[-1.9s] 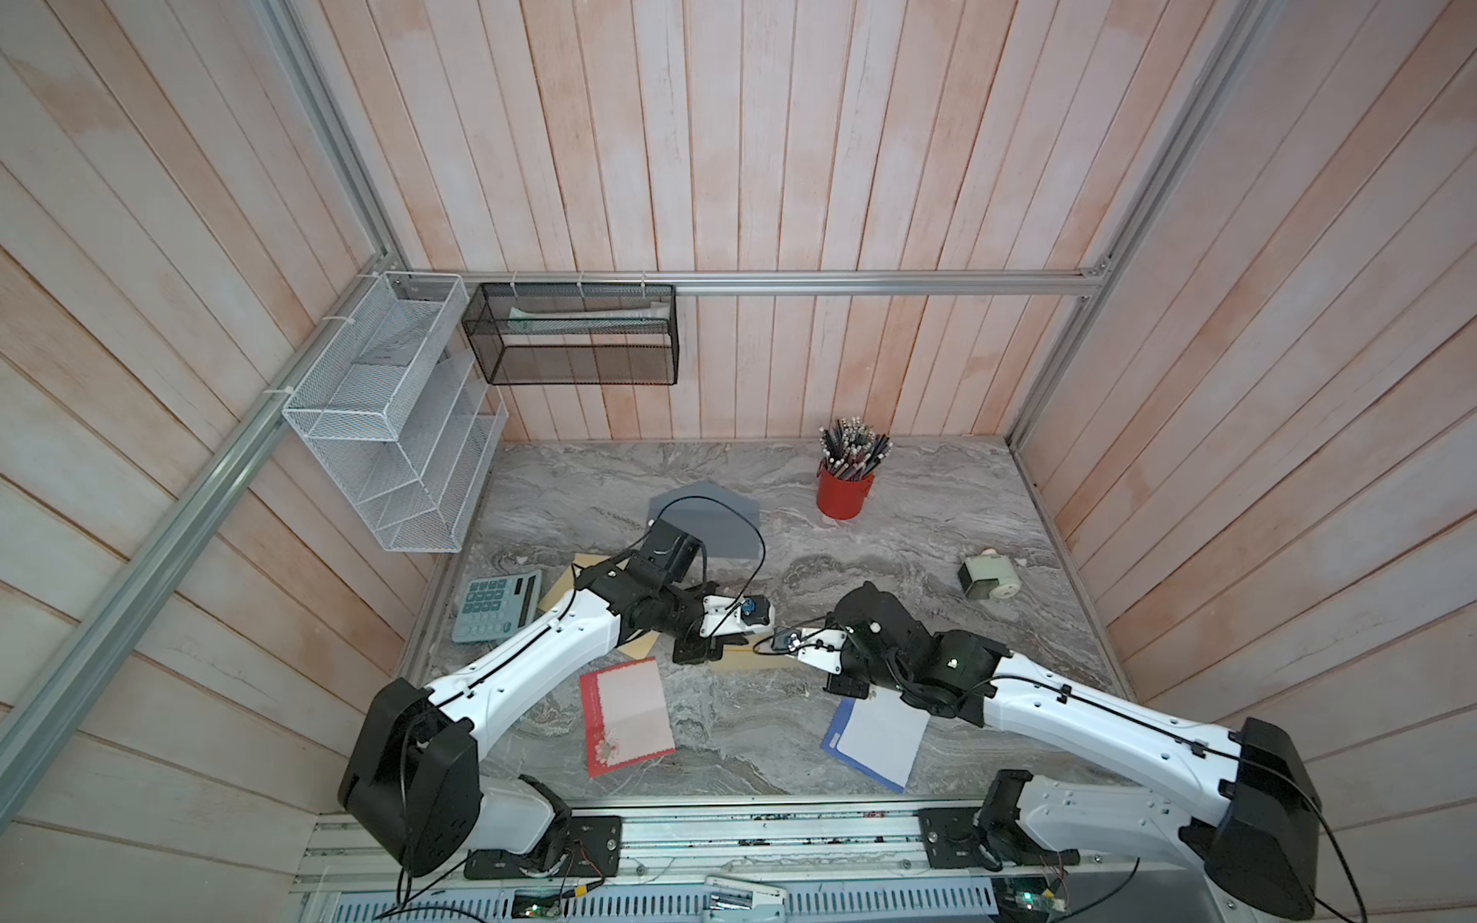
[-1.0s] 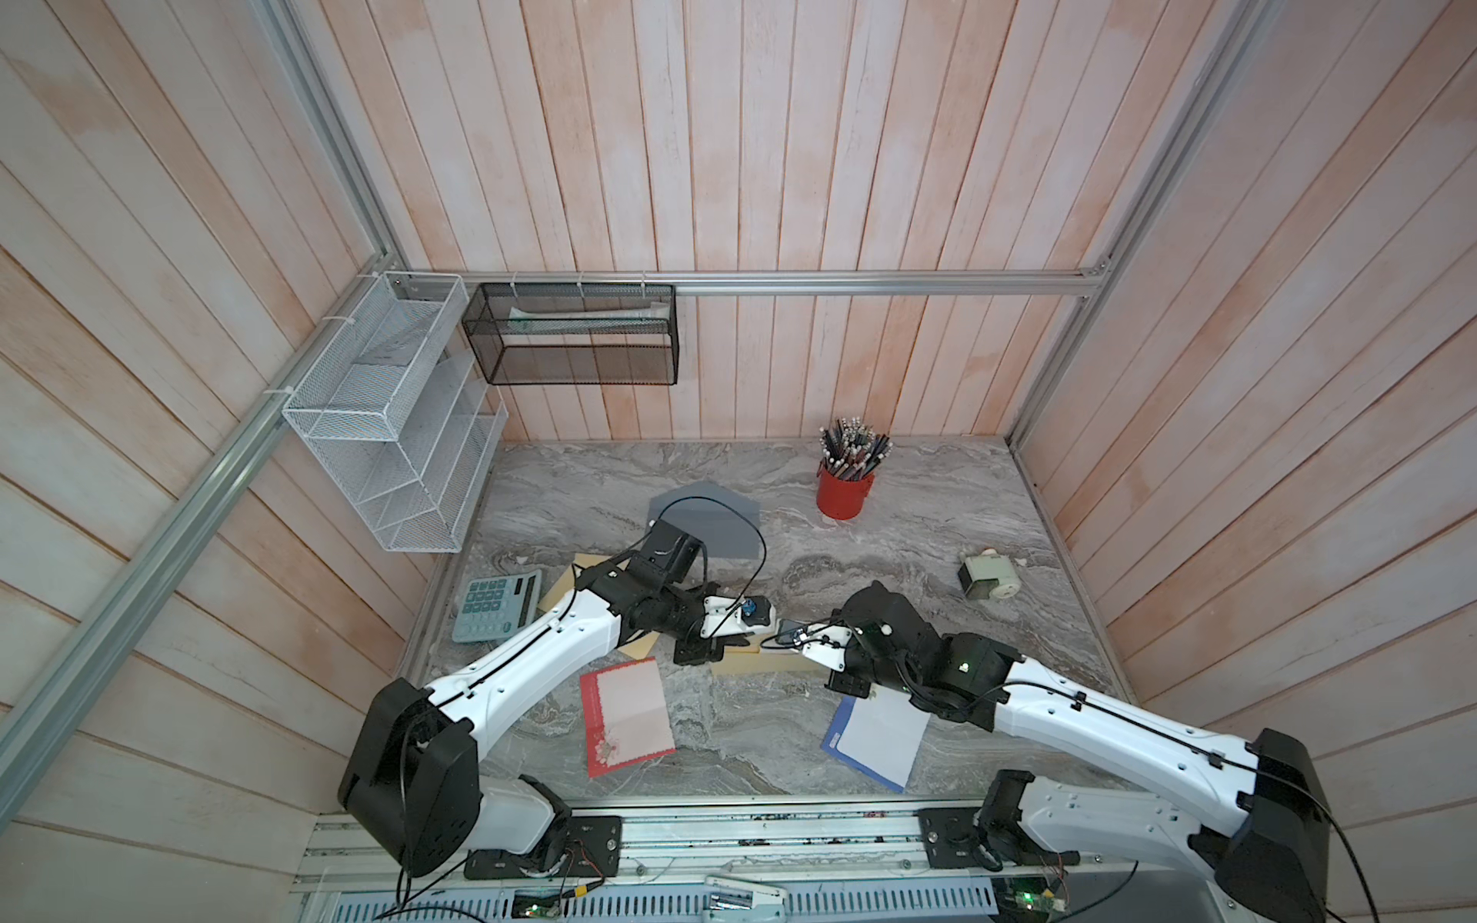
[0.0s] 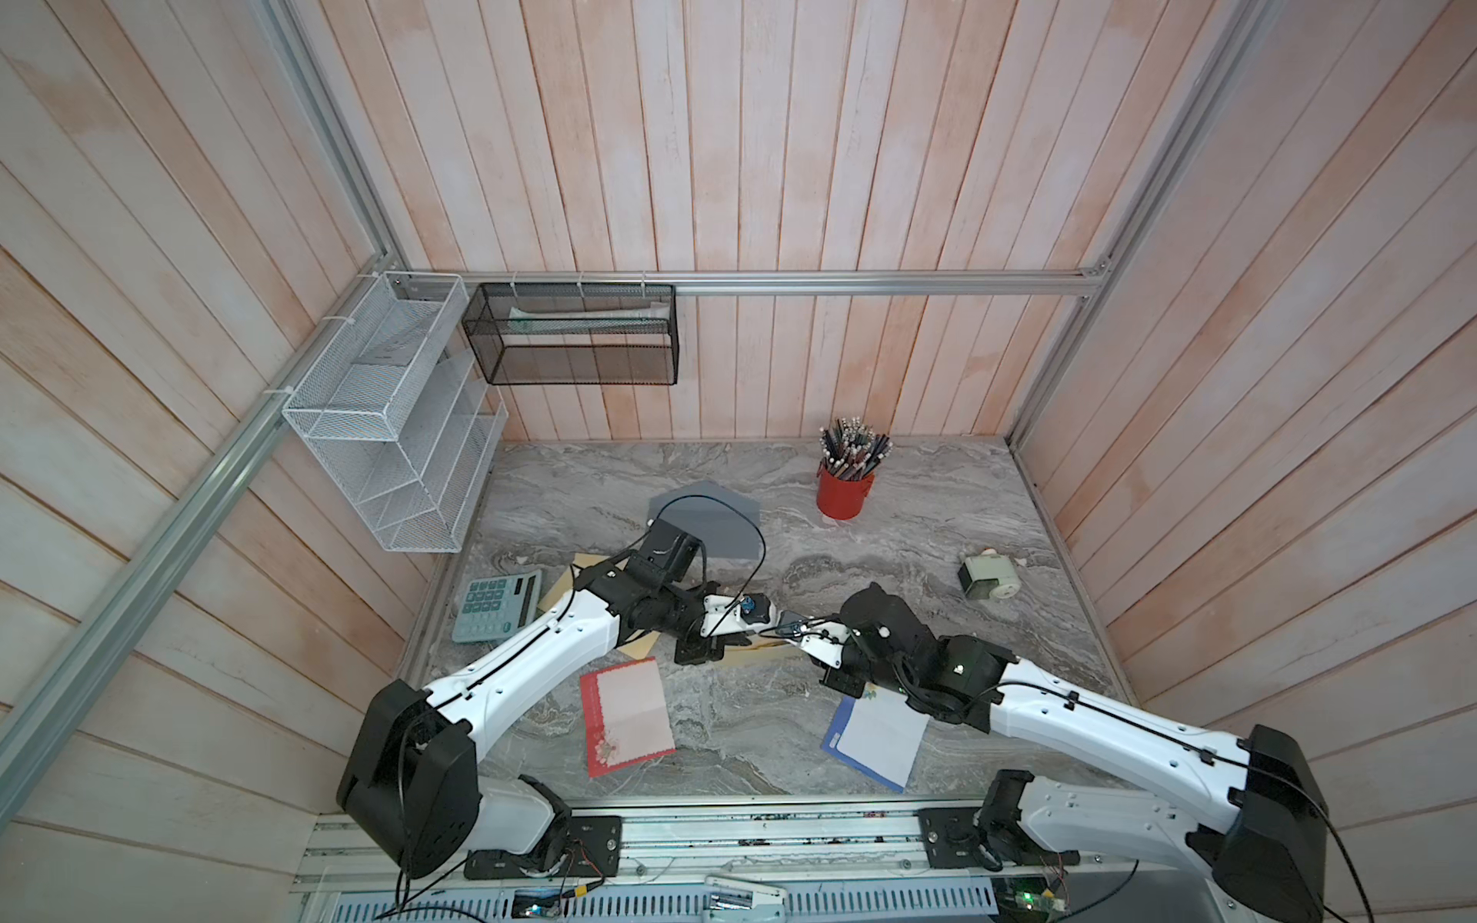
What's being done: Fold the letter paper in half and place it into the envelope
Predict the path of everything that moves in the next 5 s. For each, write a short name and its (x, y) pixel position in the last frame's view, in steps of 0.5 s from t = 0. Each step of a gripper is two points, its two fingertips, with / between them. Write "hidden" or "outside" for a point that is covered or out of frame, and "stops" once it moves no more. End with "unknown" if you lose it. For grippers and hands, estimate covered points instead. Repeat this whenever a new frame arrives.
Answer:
tan envelope: (773, 648) (773, 650) (773, 652) (779, 661) (782, 658) (788, 594) (791, 572) (803, 587) (798, 593) stops
robot's left gripper: (748, 644)/(748, 645) (749, 644)/(749, 645) (750, 645)/(749, 645) (750, 646)/(750, 646) (750, 646)/(750, 647) (754, 591)/(755, 592) (773, 573)/(773, 573) (781, 586)/(781, 586) (767, 601)/(768, 601) (739, 599)/(754, 593) (735, 598)/(746, 593)
robot's right gripper: (804, 645)/(808, 632) (810, 647)/(816, 631) (809, 648)/(817, 631) (807, 645)/(826, 615) (813, 636)/(841, 597) (878, 547)/(917, 538) (874, 551)/(902, 554) (849, 563)/(867, 565) (826, 585)/(837, 587) (820, 604)/(825, 605) (821, 613)/(823, 613)

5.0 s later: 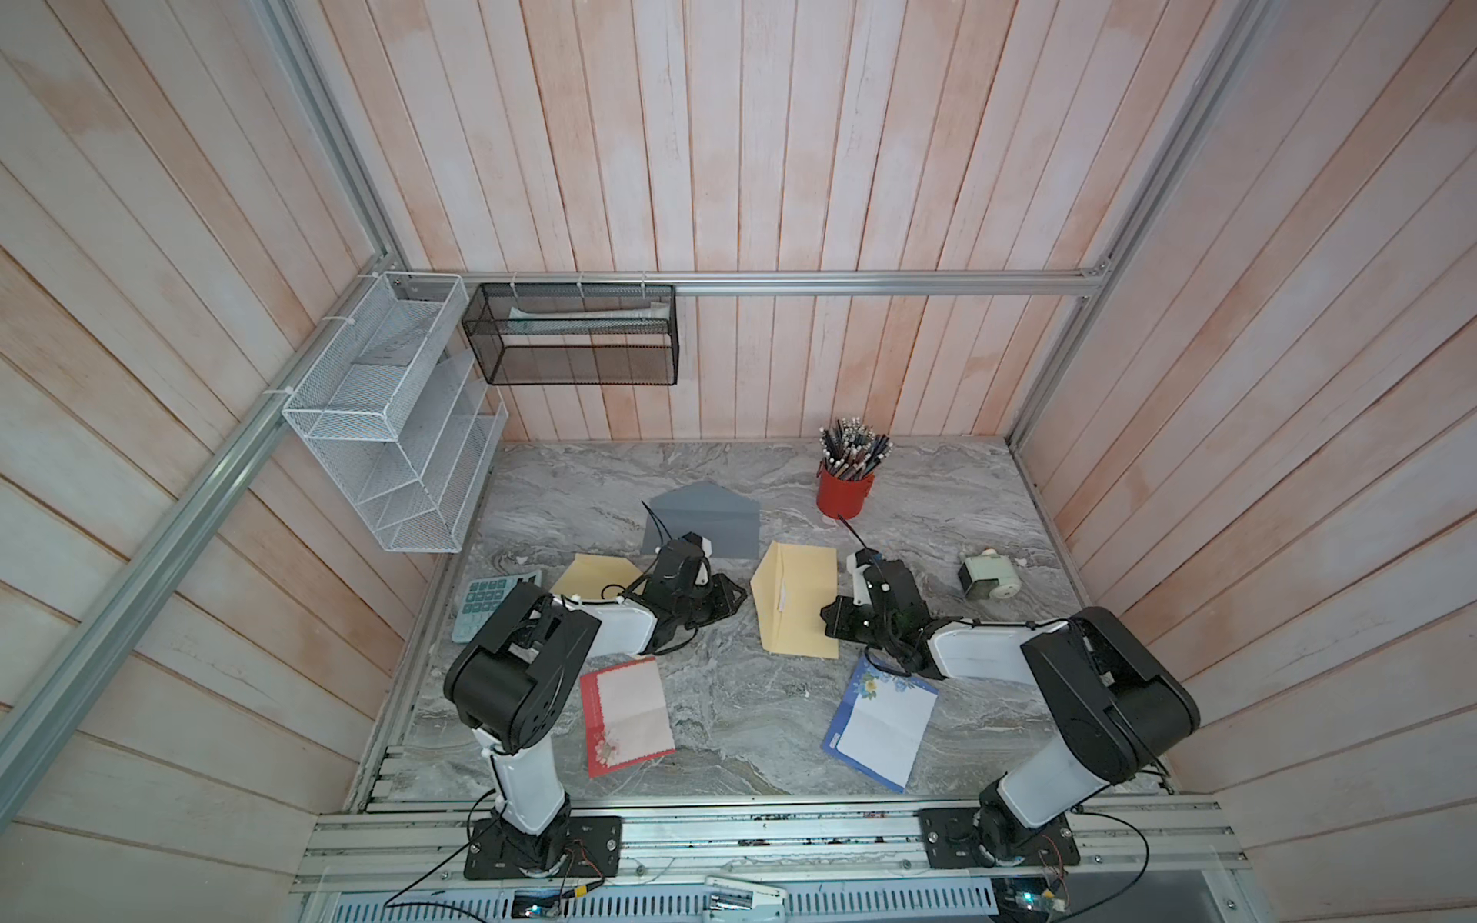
tan envelope: (798, 600) (802, 600) (805, 600) (805, 600) (805, 600) (844, 585) (861, 581) stops
robot's left gripper: (735, 598)/(746, 593) (770, 598)/(781, 594) (784, 612)/(795, 609) (784, 612)/(795, 609) (769, 589)/(794, 583) (703, 563)/(734, 557) (643, 576)/(679, 567) (602, 599)/(639, 581) (580, 606)/(623, 581) stops
robot's right gripper: (821, 613)/(823, 613) (820, 614)/(821, 615) (817, 596)/(818, 596) (796, 584)/(798, 584) (813, 581)/(814, 582) (859, 566)/(861, 567) (868, 527)/(893, 536) (802, 557)/(842, 553) (698, 582)/(723, 574) (659, 598)/(682, 590) (660, 599)/(669, 595)

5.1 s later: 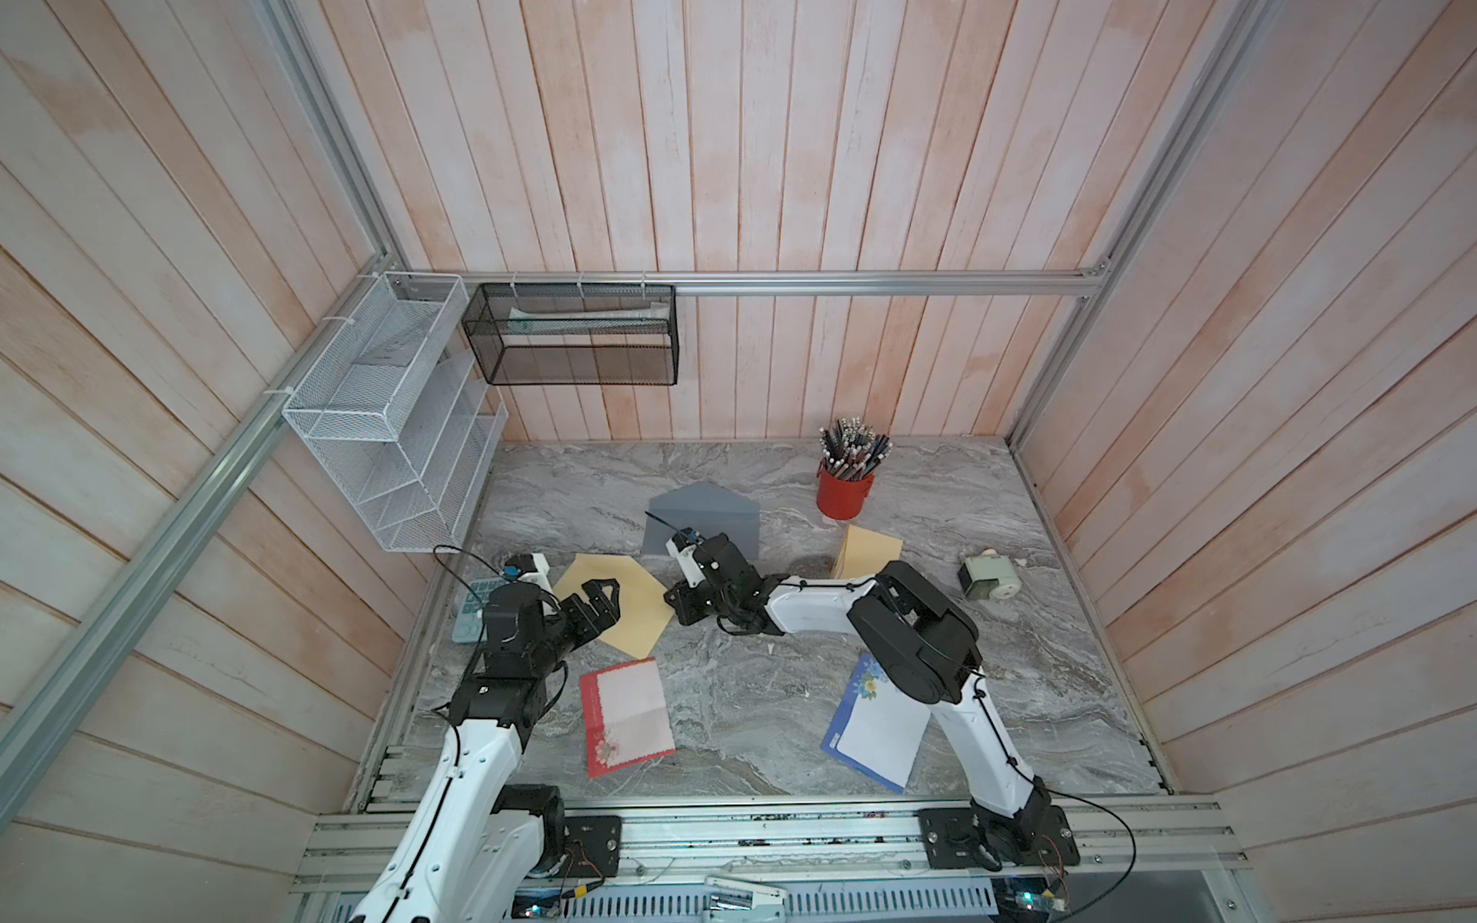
tan envelope: (609, 602) (637, 602) (699, 609) (701, 609) (702, 609) (704, 609) (711, 605) (718, 600) (731, 600) stops
robot's left gripper: (572, 610)/(616, 584) (577, 611)/(619, 584) (594, 610)/(632, 585) (610, 611)/(645, 587) (623, 606)/(657, 584) (626, 605)/(661, 585) (642, 610)/(678, 592) (653, 627)/(687, 610) (702, 651)/(737, 639) (707, 597)/(745, 595) (679, 573)/(719, 576)
robot's right gripper: (664, 599)/(667, 597) (692, 597)/(692, 597) (756, 605)/(757, 604) (755, 588)/(784, 572) (742, 633)/(780, 622) (740, 628)/(776, 627) (743, 624)/(778, 627) (743, 588)/(776, 593) (735, 561)/(767, 563) (768, 524)/(802, 524) (815, 591)/(852, 594)

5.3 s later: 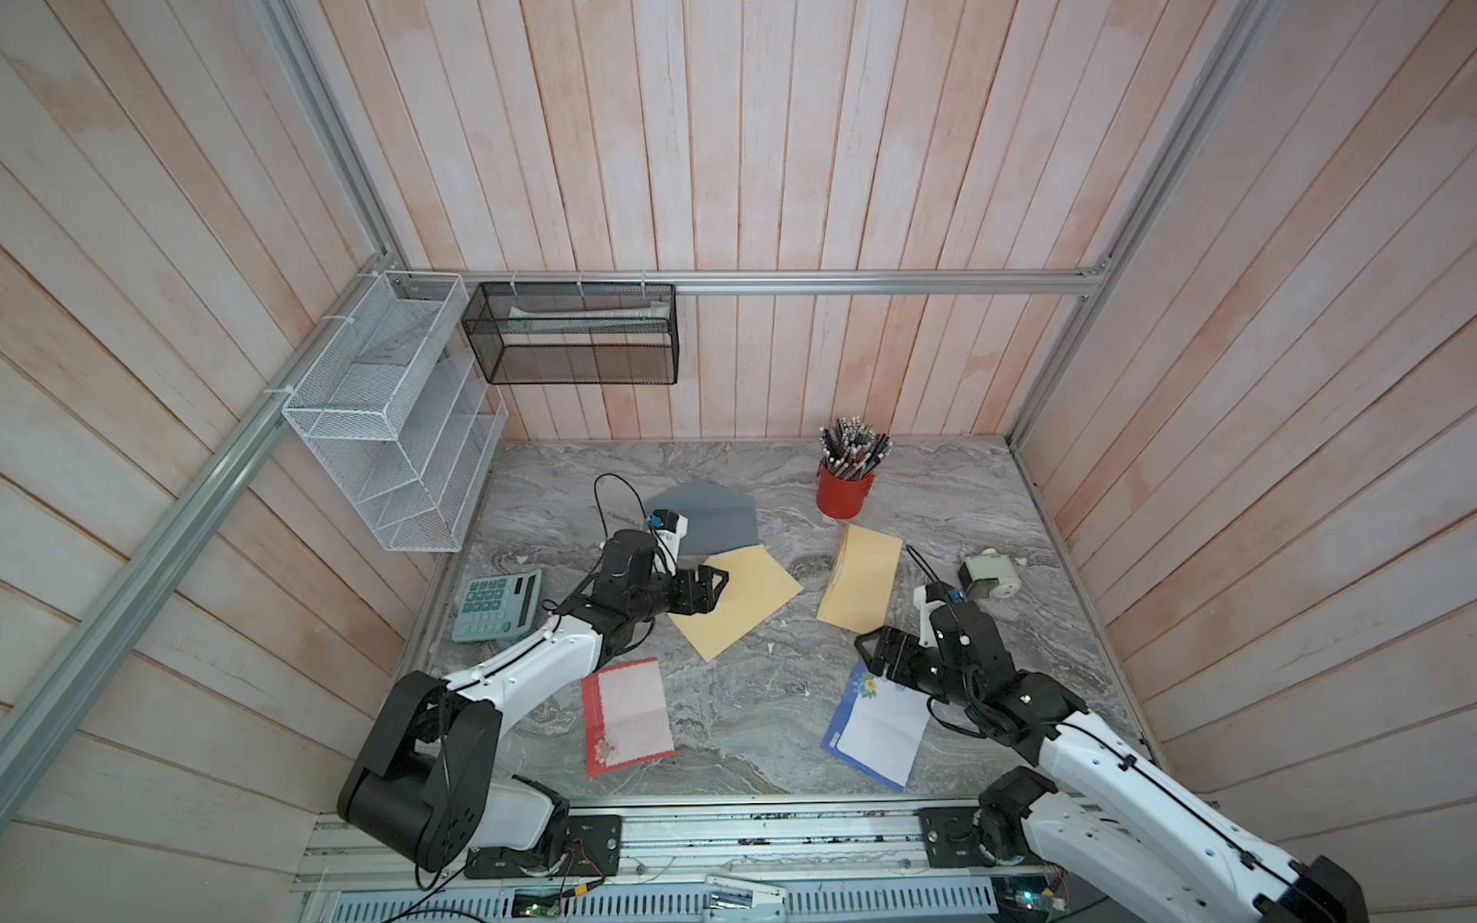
blue-bordered letter paper: (879, 720) (879, 720) (840, 704) (796, 676) (796, 676) (796, 675) (794, 672) (797, 673) (800, 670) (806, 665) (819, 664)
robot's left gripper: (687, 574)/(726, 577) (689, 573)/(727, 576) (691, 581)/(728, 582) (693, 628)/(726, 622) (714, 675)/(747, 667) (735, 697)/(769, 689) (775, 657)/(806, 649) (749, 665)/(783, 658) (743, 686)/(778, 676) (776, 656)/(808, 647) (802, 643)/(832, 634)
robot's right gripper: (858, 641)/(896, 656) (877, 717)/(920, 743) (842, 703)/(877, 730) (775, 673)/(812, 690) (802, 654)/(839, 663) (806, 668)/(838, 676) (808, 667)/(835, 675) stops

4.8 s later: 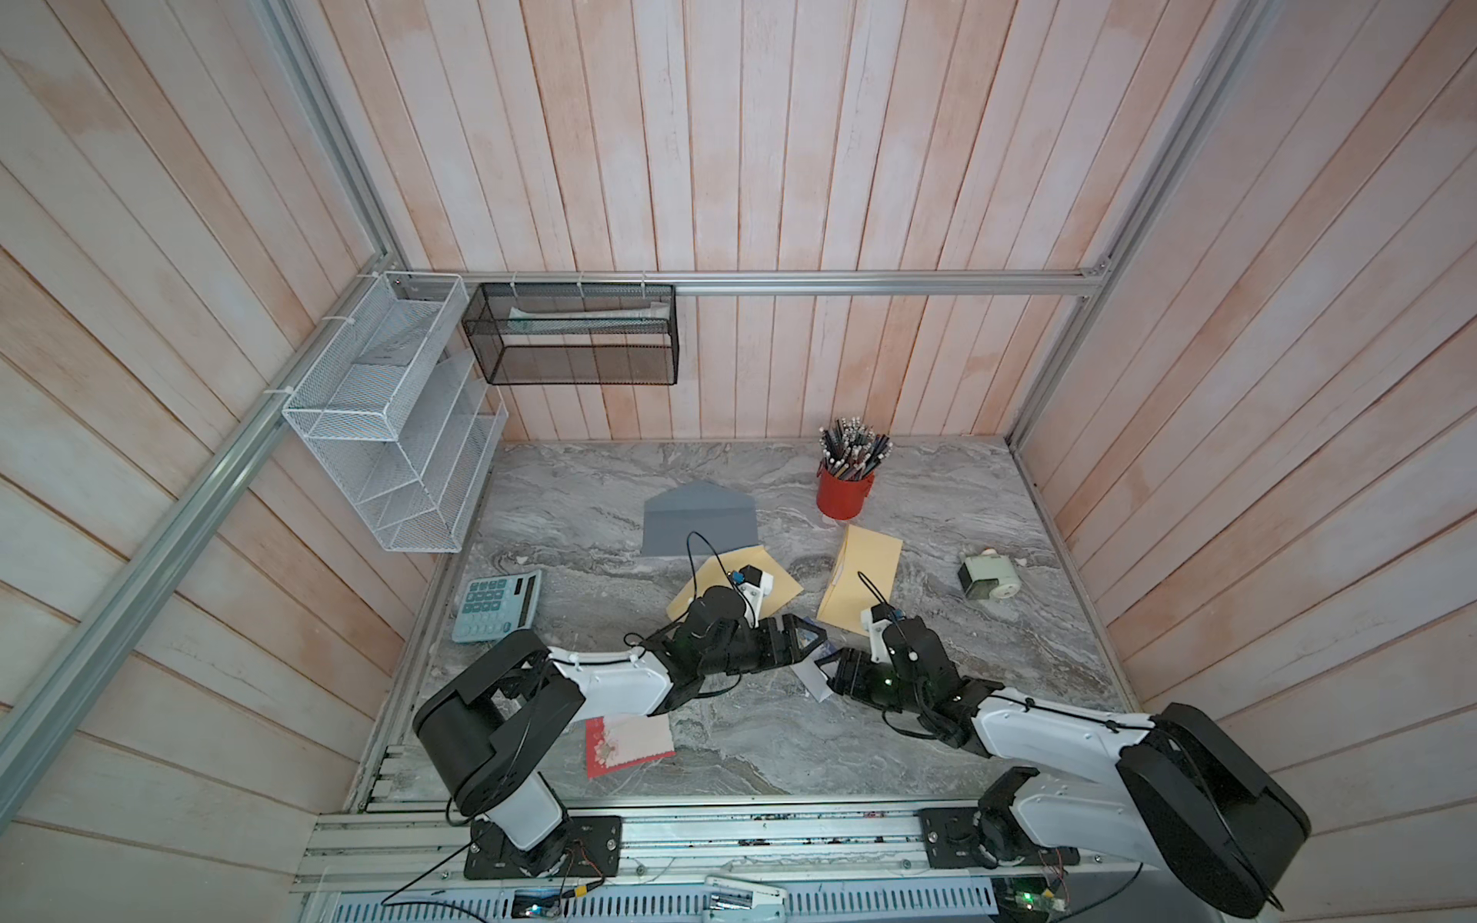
robot's left gripper: (794, 644)/(825, 635) (803, 656)/(833, 644) (805, 655)/(835, 644) (807, 650)/(836, 640) (809, 645)/(838, 635) (815, 652)/(844, 642) (807, 667)/(836, 656) (800, 648)/(828, 637) (776, 660)/(800, 655) stops
robot's right gripper: (816, 667)/(839, 677) (832, 669)/(854, 682) (857, 658)/(880, 672) (856, 667)/(874, 674) (824, 680)/(840, 686) (855, 659)/(870, 667) (841, 667)/(849, 670) (827, 674)/(833, 677) stops

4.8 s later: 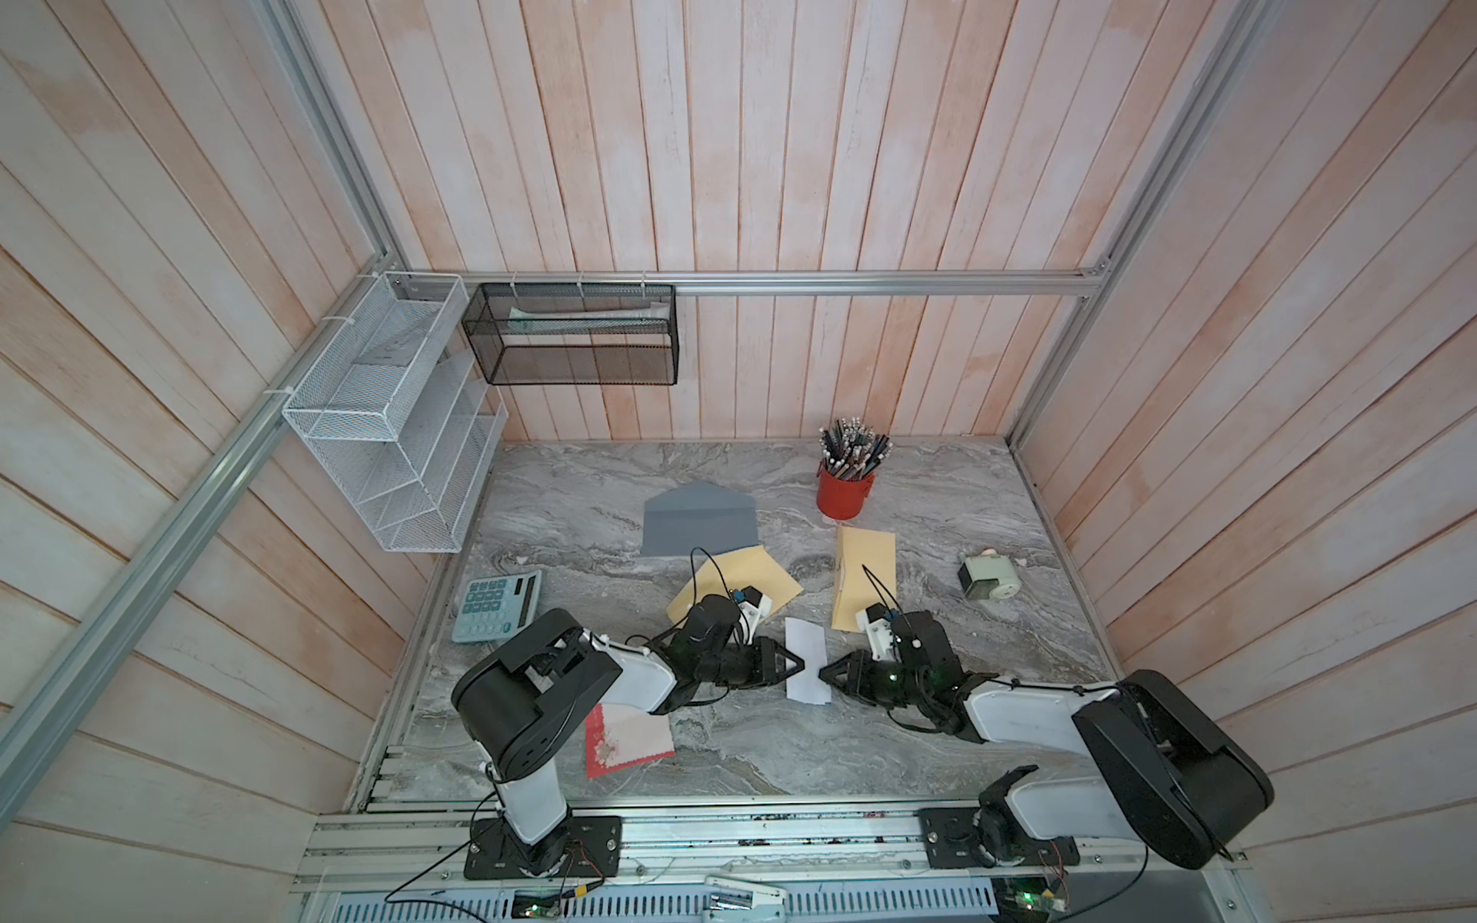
tan envelope: (734, 600) (734, 600) (734, 600) (734, 600) (734, 600) (734, 600) (734, 600) (734, 600) (741, 591) (749, 605) (757, 625)
blue-bordered letter paper: (808, 660) (815, 641) (824, 635) (826, 634) (829, 633) (831, 632) (831, 632) (831, 632) (834, 627) (823, 625) (808, 625)
robot's left gripper: (794, 667)/(804, 665) (796, 648)/(796, 648) (801, 642)/(801, 642) (798, 639)/(798, 639) (742, 571)/(768, 574) (678, 566)/(710, 570) (689, 562)/(715, 566) (693, 578)/(713, 580) (707, 583)/(708, 583) (750, 544)/(750, 545) (742, 595)/(742, 596)
robot's right gripper: (821, 674)/(828, 678) (834, 638)/(851, 644) (821, 632)/(832, 634) (822, 633)/(823, 634) (833, 631)/(833, 631) (835, 634)/(836, 634) (836, 633)/(836, 633) (835, 633)/(835, 633) (837, 631)/(837, 631) (850, 591)/(850, 591) (827, 619)/(828, 619)

